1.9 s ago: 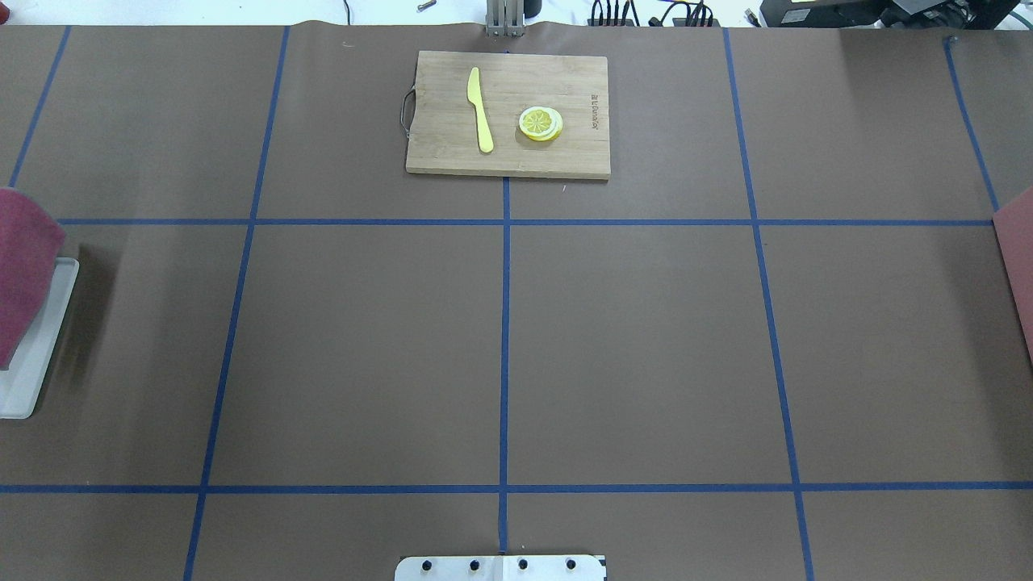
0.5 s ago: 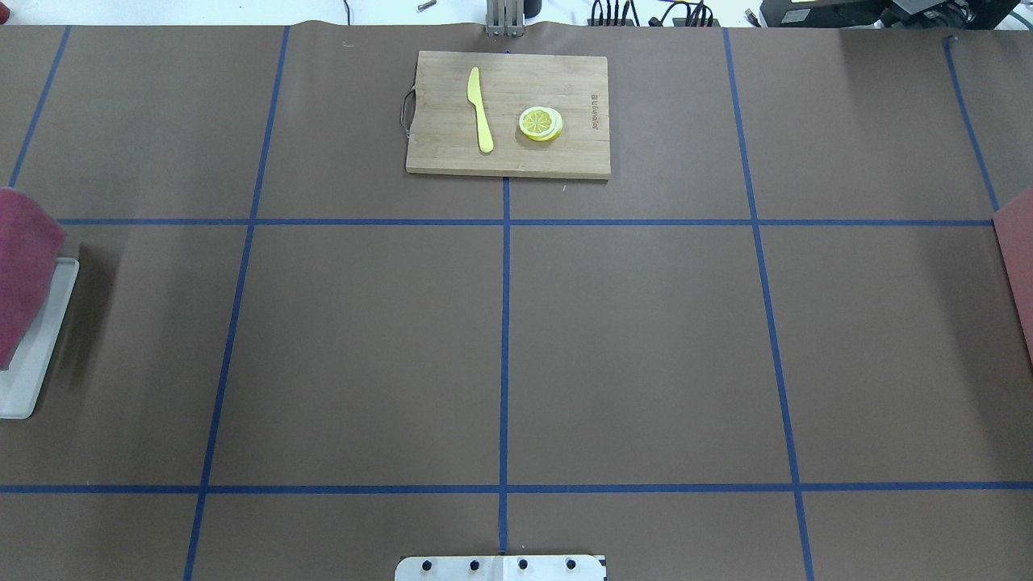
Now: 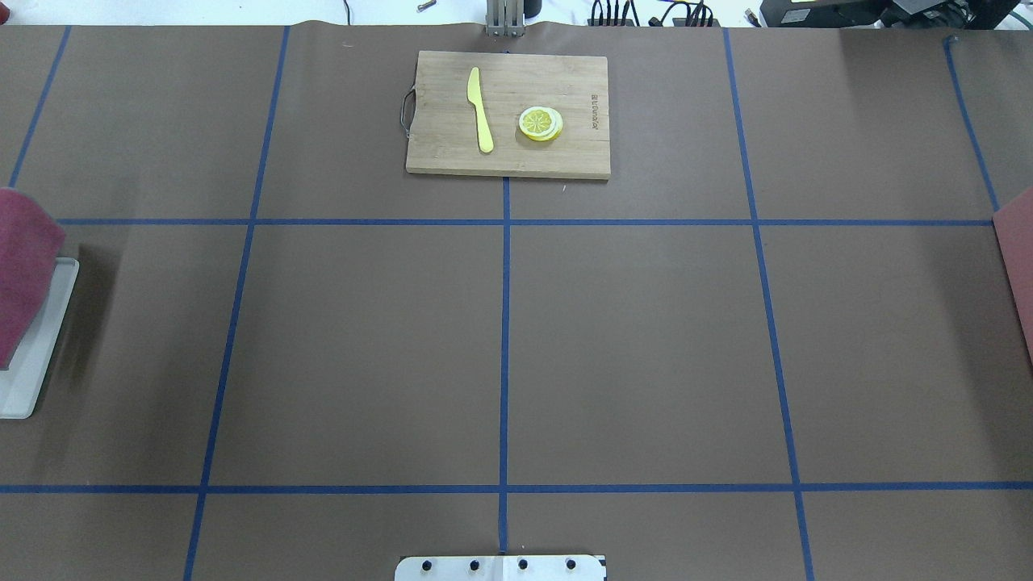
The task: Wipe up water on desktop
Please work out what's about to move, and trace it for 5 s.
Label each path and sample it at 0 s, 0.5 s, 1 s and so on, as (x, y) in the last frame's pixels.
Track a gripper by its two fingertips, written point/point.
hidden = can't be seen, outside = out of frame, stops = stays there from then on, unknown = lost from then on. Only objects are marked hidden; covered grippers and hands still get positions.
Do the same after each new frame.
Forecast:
robot's left gripper: outside outside outside outside outside outside/(9, 183) outside/(4, 200) outside/(10, 207) outside/(7, 211) (1, 209)/(3, 209) outside

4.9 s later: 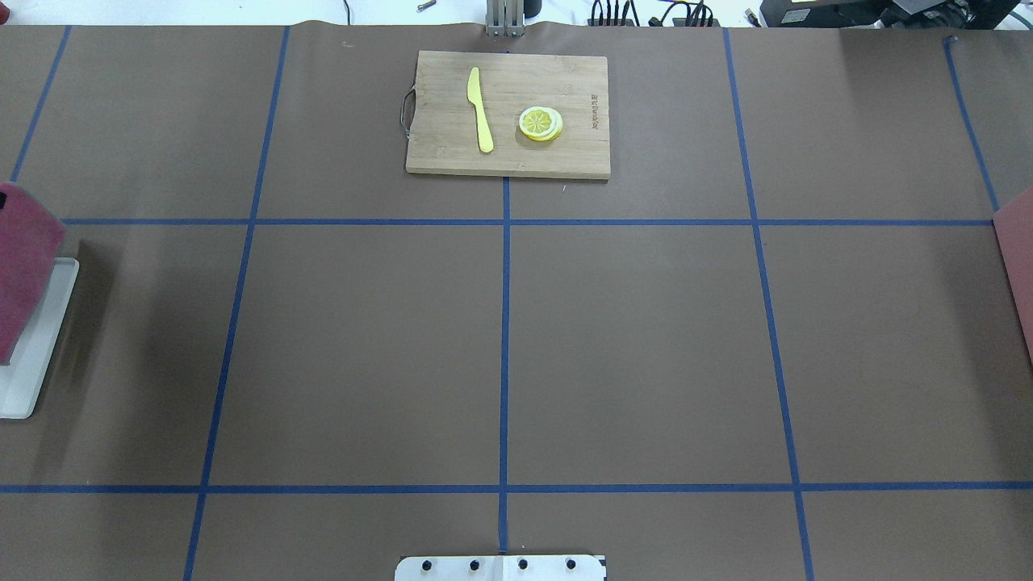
pink cloth: (23, 263) (20, 223) (22, 138) (48, 84) (182, 99) (241, 106) (305, 104) (368, 97) (426, 112) (472, 154) (490, 180)
robot's left gripper: (0, 193)/(1, 194) outside outside (9, 11)/(11, 11) (149, 36)/(150, 35) (231, 48)/(232, 47) (292, 46)/(293, 45) (349, 31)/(350, 29) (423, 47)/(424, 45) (471, 89)/(472, 87) (497, 122)/(498, 120)
robot's right gripper: outside outside outside outside outside (874, 160)/(921, 142) (670, 179)/(722, 164) (560, 220)/(617, 203) (514, 239)/(575, 221) (507, 240)/(566, 222) (508, 236)/(558, 222)

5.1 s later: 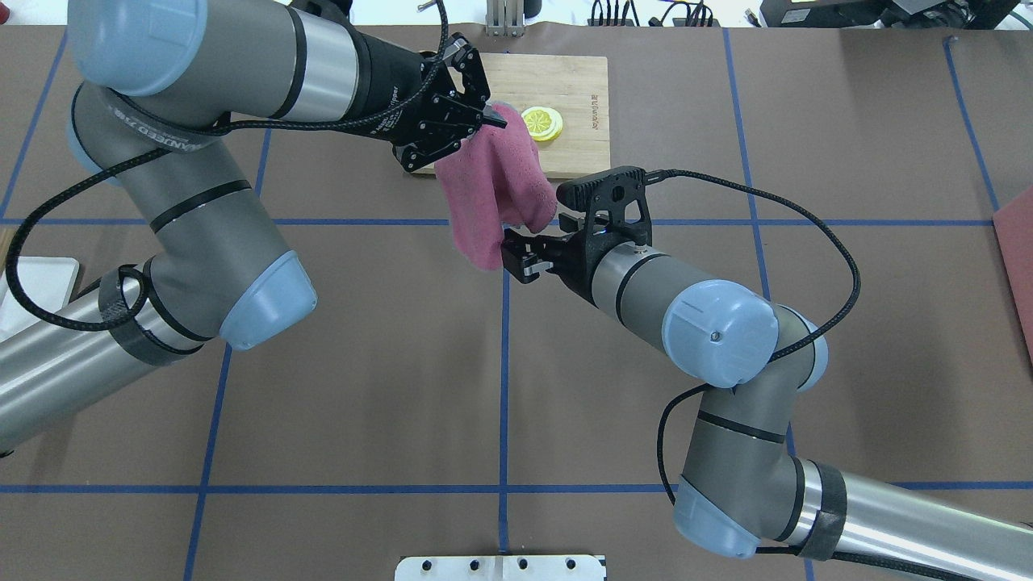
pink cloth: (492, 182) (502, 194) (509, 208) (513, 219) (513, 221) (513, 224) (544, 271) (538, 264) (555, 254) (580, 242) (608, 233)
robot's left gripper: (498, 124)/(499, 122) (513, 145)/(514, 144) (527, 169)/(528, 167) (526, 170)/(528, 168) (523, 172)/(524, 170) (514, 174)/(520, 166) (435, 160)/(479, 109) (298, 106)/(346, 52) (162, 73)/(212, 32) (27, 60)/(81, 46) outside
robot's right gripper: (508, 236)/(558, 222) (507, 235)/(558, 221) (508, 233)/(554, 221) (524, 226)/(533, 224) (528, 224)/(529, 224) (530, 224)/(531, 224) (535, 225)/(536, 225) (546, 220)/(547, 220) (584, 209)/(585, 208) (614, 199)/(615, 198) (638, 192)/(639, 192)

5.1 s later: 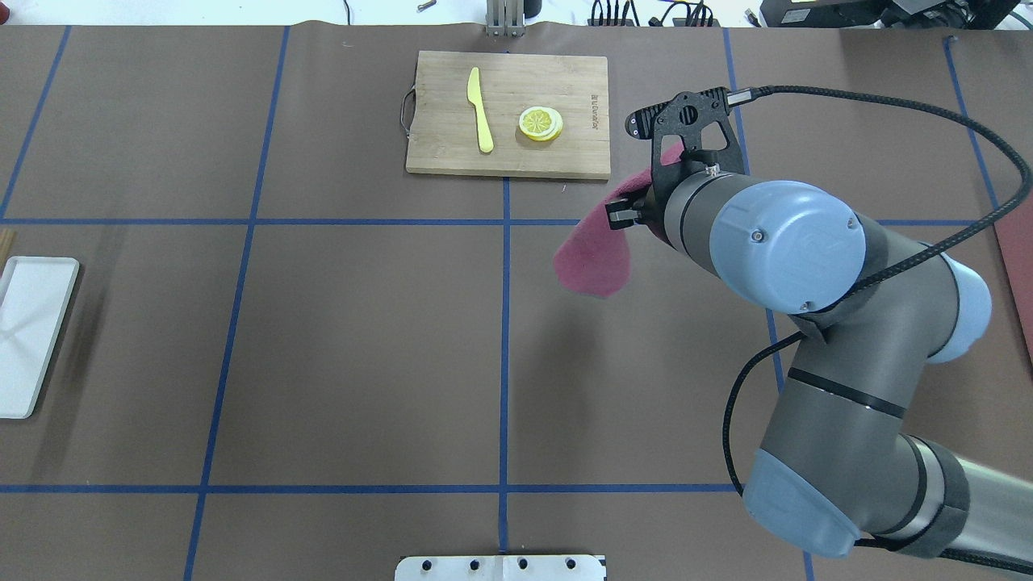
pink cloth: (610, 232) (634, 232) (688, 231) (745, 230) (800, 230) (843, 233) (885, 236) (867, 241) (784, 262) (770, 290) (827, 290)
robot's right gripper: (643, 192)/(644, 192) (675, 192)/(676, 192) (750, 221)/(751, 221) (816, 237)/(817, 237) (896, 198)/(897, 198) (978, 196)/(979, 195) (1010, 191)/(1011, 190) (906, 207)/(907, 206) (792, 242)/(793, 241) (792, 270)/(792, 269) (898, 271)/(899, 271)

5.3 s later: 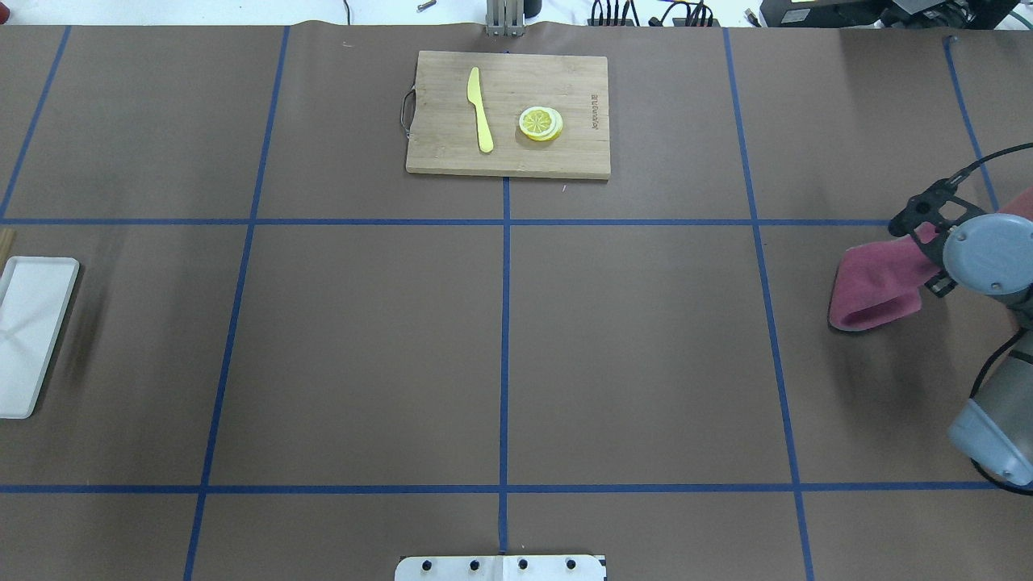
pink cloth: (884, 279) (927, 256) (853, 261) (777, 274) (755, 258) (863, 198) (967, 163) (1018, 181) hidden hidden hidden
robot's right gripper: (968, 263)/(969, 262) (1006, 221)/(1007, 221) (895, 218)/(895, 218) (782, 242)/(782, 242) (788, 246)/(789, 245) (865, 200)/(866, 199) outside outside outside outside outside

